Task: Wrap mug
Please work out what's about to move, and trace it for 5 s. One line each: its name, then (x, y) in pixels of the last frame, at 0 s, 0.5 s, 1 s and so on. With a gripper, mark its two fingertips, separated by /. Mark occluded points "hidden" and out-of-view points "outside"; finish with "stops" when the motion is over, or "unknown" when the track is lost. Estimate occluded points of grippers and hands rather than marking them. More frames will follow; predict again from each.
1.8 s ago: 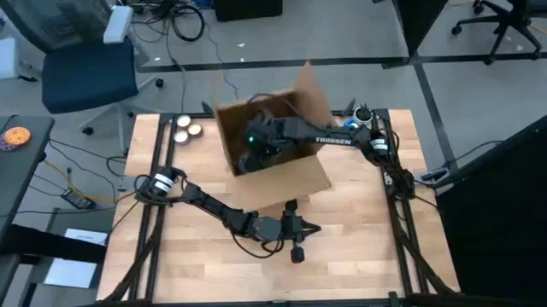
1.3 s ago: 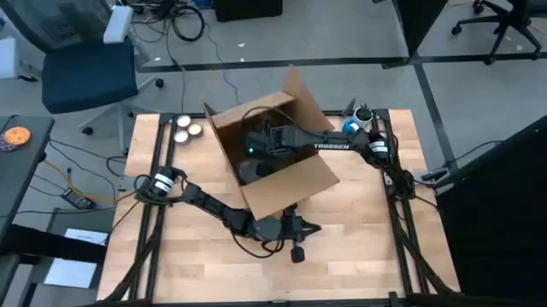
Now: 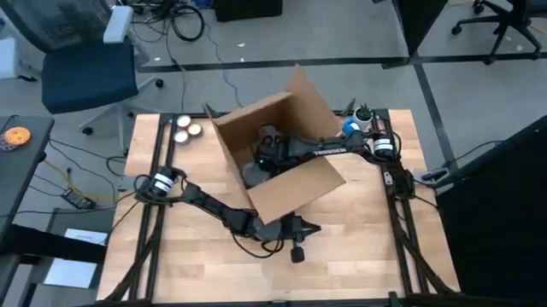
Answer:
right gripper: (270, 162)/(270, 138) (273, 165)/(272, 137) (275, 164)/(276, 136) (271, 162)/(276, 133) (265, 161)/(274, 134) (273, 171)/(283, 145) (288, 202)/(294, 177) (304, 224)/(307, 201) (319, 230)/(322, 211) (333, 235)/(336, 220) (339, 235)/(342, 224)

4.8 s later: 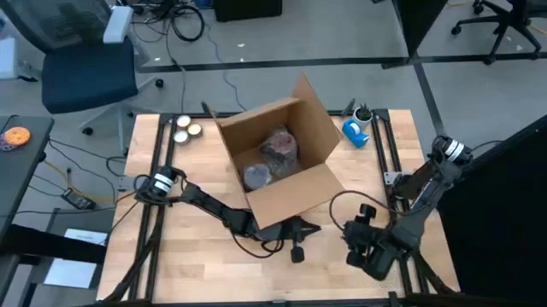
left gripper: (321, 227)/(321, 229) (304, 230)/(304, 232) (287, 233)/(286, 235) (257, 233)/(256, 236) (230, 223)/(230, 226) (233, 206)/(233, 209) (229, 191)/(229, 194) (221, 195)/(220, 198) (213, 204)/(211, 206) (206, 210)/(205, 212) (209, 204)/(208, 207)
right gripper: (342, 239)/(345, 226) (334, 230)/(336, 221) (326, 222)/(327, 217) (326, 216)/(326, 213) (335, 214)/(334, 211) (344, 193)/(343, 190) (351, 182)/(351, 180) (349, 181)/(349, 178) (344, 181)/(344, 179) stops

